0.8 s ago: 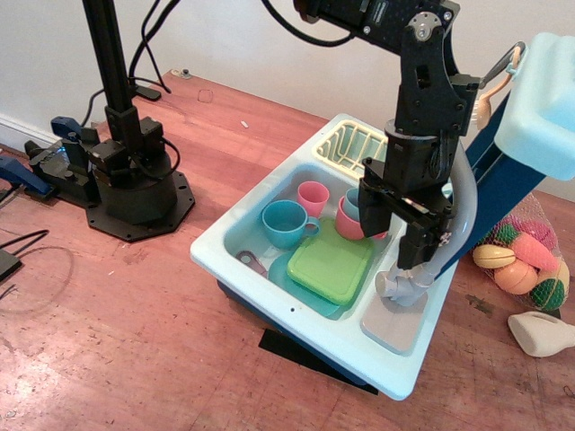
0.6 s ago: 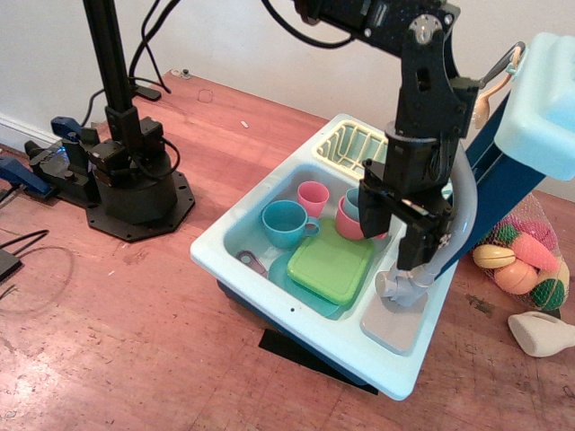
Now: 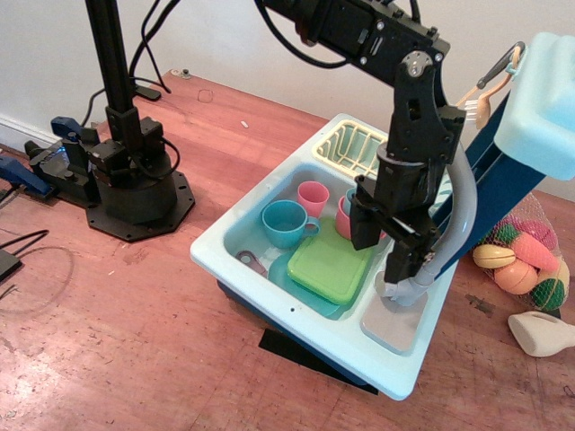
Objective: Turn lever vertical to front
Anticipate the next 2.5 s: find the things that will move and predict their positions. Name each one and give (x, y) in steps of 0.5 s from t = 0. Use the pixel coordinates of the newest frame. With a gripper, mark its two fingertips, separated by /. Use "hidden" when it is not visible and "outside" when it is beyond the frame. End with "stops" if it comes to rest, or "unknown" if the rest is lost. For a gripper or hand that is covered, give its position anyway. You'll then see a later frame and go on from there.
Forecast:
black robot gripper: (362, 247)/(393, 280) (355, 252)/(384, 283) (352, 256)/(381, 283) (334, 233)/(364, 255) (323, 200)/(353, 218) (316, 170)/(346, 184)

